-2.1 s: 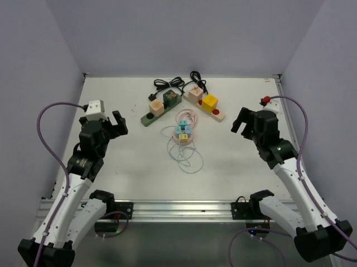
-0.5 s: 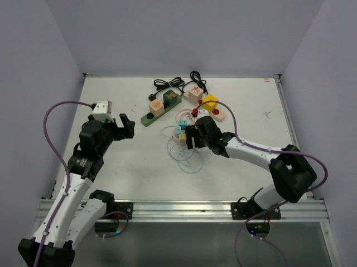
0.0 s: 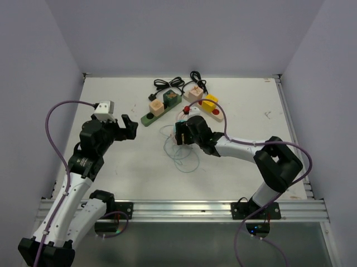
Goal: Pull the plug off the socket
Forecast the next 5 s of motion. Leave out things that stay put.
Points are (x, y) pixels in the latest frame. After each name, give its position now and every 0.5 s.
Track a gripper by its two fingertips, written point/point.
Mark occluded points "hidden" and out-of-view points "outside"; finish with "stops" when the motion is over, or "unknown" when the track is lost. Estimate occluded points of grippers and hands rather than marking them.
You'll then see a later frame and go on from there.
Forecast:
round pink socket: (182, 136) (182, 132) (183, 135) (187, 143) (181, 155) (179, 159) (180, 160) (182, 162) (185, 163) stops
light teal plug: (177, 130) hidden hidden (185, 138) (179, 152) (178, 158) (179, 158) (181, 160) (183, 161) (185, 159) (186, 161)
dark teal plug: (181, 123) hidden hidden (185, 133) (177, 144) hidden (175, 150) (176, 151) hidden hidden hidden
robot's left gripper: (118, 122)/(137, 123) (119, 122)/(138, 124) (119, 122)/(138, 124) (121, 123)/(140, 124) (152, 138)/(167, 143) (167, 141)/(181, 146) (173, 148)/(177, 149) (175, 150)/(179, 151) (179, 149)/(183, 150) stops
robot's right gripper: (175, 137)/(189, 133) (175, 132)/(185, 132) (177, 133)/(186, 132) (188, 149)/(196, 145) (183, 158)/(188, 152) (182, 161)/(187, 155) (183, 161)/(188, 155) (185, 161)/(190, 155) (187, 164)/(192, 157) (190, 160)/(196, 154) (189, 162)/(194, 156)

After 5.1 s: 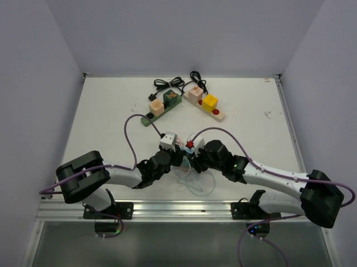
robot's left gripper: (181, 150)/(185, 151) (180, 150)/(184, 151) (178, 150)/(183, 152) (173, 149)/(184, 153) (170, 145)/(183, 149) (172, 148)/(183, 152) (173, 151)/(183, 155) (175, 150)/(182, 153) stops
robot's right gripper: (189, 163)/(194, 156) (197, 154)/(204, 148) (224, 141)/(232, 141) (230, 132)/(237, 135) (227, 125)/(241, 130) (203, 134)/(212, 131) (193, 151)/(201, 145) (188, 155)/(196, 146) (186, 156)/(194, 146) (187, 154)/(190, 150) (186, 154)/(190, 151)

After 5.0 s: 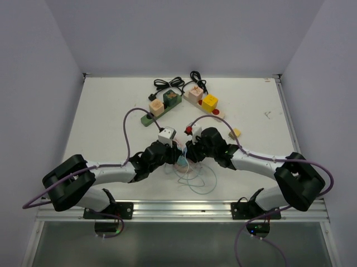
blue plug: (187, 151) hidden hidden (189, 138) (222, 130) (232, 136) (227, 140) (221, 142) (221, 141) hidden (221, 140)
robot's right gripper: (186, 155)/(190, 151) (185, 154)/(189, 151) (186, 157)/(190, 152) (187, 141)/(191, 137) (223, 130)/(228, 130) (230, 133)/(235, 135) (226, 132)/(238, 136) (200, 139)/(207, 135) (185, 161)/(188, 154) (181, 160)/(186, 152) (176, 165)/(182, 156)

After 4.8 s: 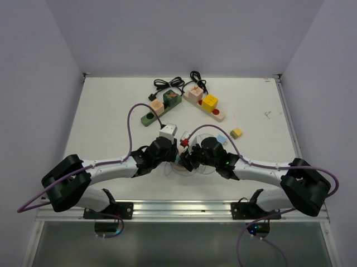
round pink socket: (182, 160) (182, 160) (182, 160) (183, 161) (184, 161) (182, 162) (183, 160) (180, 157) (179, 154) stops
light teal plug: (180, 160) (180, 159) (179, 158) hidden (181, 157) (179, 161) (181, 156) (176, 163) (196, 155) hidden hidden
robot's left gripper: (173, 149)/(178, 150) (173, 149)/(177, 150) (172, 148)/(177, 149) (174, 149)/(178, 150) (175, 149)/(179, 150) (173, 149)/(177, 150) (174, 148)/(178, 149) (170, 146)/(174, 147) (167, 144)/(172, 145) stops
robot's right gripper: (178, 162)/(183, 154) (178, 163)/(180, 158) (178, 162)/(181, 158) (179, 165)/(182, 160) (181, 163)/(184, 158) (178, 165)/(180, 160) (180, 161)/(183, 157) (175, 167)/(178, 162) (193, 158)/(197, 154) (204, 156)/(212, 153) (200, 155)/(212, 150)

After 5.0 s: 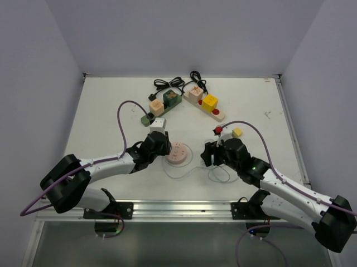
round pink socket: (176, 152) (176, 152) (176, 152) (176, 152) (175, 152) (174, 152) (170, 153) stops
robot's left gripper: (165, 143)/(170, 144) (165, 143)/(170, 144) (164, 145)/(172, 146) (164, 147)/(171, 148) (166, 146)/(171, 148) (163, 147)/(168, 148) (160, 147)/(165, 148) (161, 149)/(166, 150) (161, 150)/(166, 151) (159, 144)/(164, 145) (165, 135)/(170, 135)
robot's right gripper: (201, 155)/(213, 150) (190, 148)/(197, 145) (181, 151)/(189, 149) (179, 153)/(187, 151) (176, 151)/(184, 149) (175, 151)/(183, 149) (173, 151)/(181, 149) (172, 151)/(180, 149) (170, 151)/(179, 149) (169, 150)/(178, 149) (185, 141)/(198, 141)

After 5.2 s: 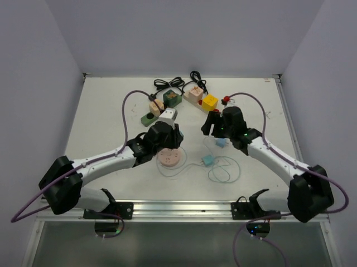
dark teal plug: (180, 136) (206, 139) (211, 143) (216, 147) stops
beige power strip: (204, 107) (204, 107) (204, 107) (204, 107) (204, 107) (204, 107) (204, 107) (203, 108) (200, 113) (198, 118) (198, 121)
yellow cube adapter: (210, 102) (210, 102) (210, 102) (210, 102) (210, 102) (210, 102) (210, 103) (208, 105) (204, 110) (202, 115) (201, 118)
pink cube adapter: (196, 93) (196, 93) (196, 93) (196, 93) (196, 93) (196, 93) (196, 93) (195, 95) (193, 99) (192, 104) (192, 106)
robot's left gripper: (178, 137)/(182, 138) (205, 140)/(209, 140) (205, 146)/(213, 148) (199, 138)/(214, 143) (164, 99)/(184, 103) (142, 108)/(163, 112) (130, 106)/(153, 109) (131, 106)/(153, 109) (132, 106)/(154, 110) (140, 109)/(160, 111) (170, 110)/(186, 115)
robot's right gripper: (202, 128)/(215, 130) (223, 129)/(237, 132) (226, 132)/(239, 136) (224, 132)/(238, 136) (217, 124)/(231, 125) (209, 107)/(225, 102) (205, 105)/(220, 98) (203, 106)/(213, 101) (198, 112)/(208, 106) (196, 121)/(207, 116) (196, 125)/(206, 120)

